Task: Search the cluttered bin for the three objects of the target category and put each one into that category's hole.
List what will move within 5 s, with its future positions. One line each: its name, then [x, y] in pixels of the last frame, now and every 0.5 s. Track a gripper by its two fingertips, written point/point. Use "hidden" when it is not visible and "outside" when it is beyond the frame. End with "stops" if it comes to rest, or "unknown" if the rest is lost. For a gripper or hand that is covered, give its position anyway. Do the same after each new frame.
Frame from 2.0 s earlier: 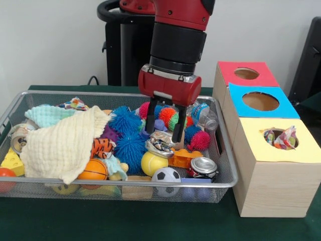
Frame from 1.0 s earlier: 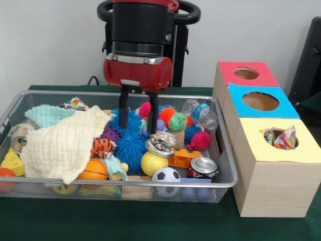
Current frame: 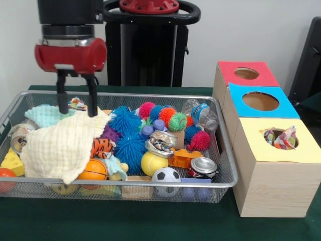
cream cloth: [63, 145] [63, 145] [63, 145] [64, 147] [67, 146] [68, 145] [66, 143] [66, 139] [67, 136] [68, 135] [68, 134]
gripper: [80, 112]/[58, 111] [30, 94]/[7, 94] [41, 108]/[20, 108] [89, 121]/[70, 122] [107, 126]/[89, 128] [108, 126]/[91, 128] [101, 120]/[83, 120] [98, 113]/[80, 113] [97, 111]/[80, 111] [96, 107]/[79, 106] [99, 108]/[82, 108]

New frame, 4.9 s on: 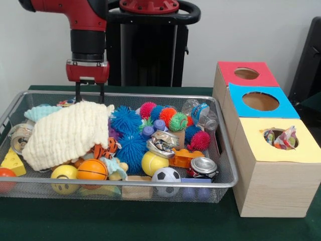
polka-dot tissue paper: [79, 110] [80, 111] [80, 111] [80, 111] [83, 108] [83, 105] [82, 105] [80, 106] [81, 102] [95, 90] [108, 83]
gripper: [96, 107]/[80, 106] [99, 111]/[84, 111] [96, 112]/[83, 112] [85, 112]/[85, 112] [92, 113]/[92, 113] [93, 107]/[93, 107] [87, 100]/[87, 100] [84, 96]/[84, 96] [84, 88]/[84, 88] [89, 60]/[89, 60] [100, 41]/[100, 41]

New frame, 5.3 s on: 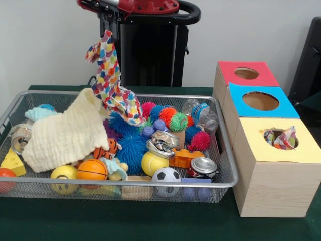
polka-dot tissue paper: [112, 82] [112, 82] [114, 70] [96, 58] [133, 51] [185, 49] [248, 43] [259, 49] [231, 64] [223, 70] [235, 62]
gripper: [108, 36]/[108, 36] [117, 30]/[117, 30] [116, 17]/[116, 17] outside outside outside outside outside outside [236, 9]/[236, 9] outside

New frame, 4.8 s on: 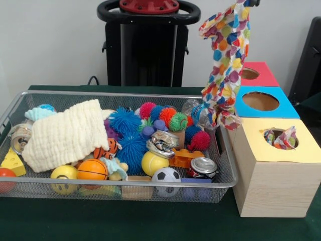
polka-dot tissue paper: [225, 64] [249, 59] [261, 70] [261, 79] [266, 75] [276, 70] [281, 69] [286, 71] [287, 80] [281, 86] [274, 93]
gripper: outside outside outside [281, 12]/[281, 12] [289, 3]/[289, 3] outside outside outside [311, 13]/[311, 13] [306, 18]/[306, 18] [293, 27]/[293, 27]

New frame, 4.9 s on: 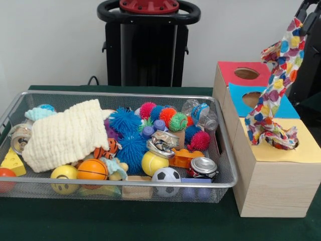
polka-dot tissue paper: [275, 91] [263, 106] [261, 116] [262, 124] [264, 131] [267, 138] [266, 146] [265, 147] [265, 146] [264, 146] [258, 149]
gripper: [295, 26]/[295, 26] [281, 42]/[281, 42] [279, 56]/[279, 56] [287, 74]/[287, 74] [289, 87]/[289, 87] [298, 102]/[298, 102] [287, 122]/[287, 122] [289, 123]/[289, 123] [295, 117]/[295, 117] [289, 121]/[289, 121] [257, 127]/[257, 127]

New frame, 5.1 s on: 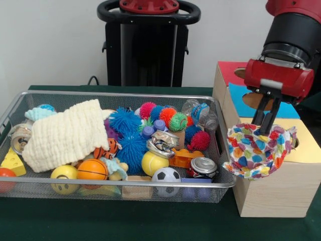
polka-dot tissue paper: [257, 150] [257, 149] [263, 145] [266, 143] [272, 142] [271, 145] [268, 152] [265, 160] [270, 161] [279, 145] [283, 133]
gripper: [255, 128]/[255, 128] [247, 130]/[247, 130] [262, 128]/[262, 128] [267, 128]/[267, 128] [278, 129]/[278, 129] [269, 137]/[269, 137] [263, 147]/[263, 147] [261, 152]/[261, 152] [265, 155]/[265, 155] [278, 139]/[278, 139] [279, 113]/[279, 113]

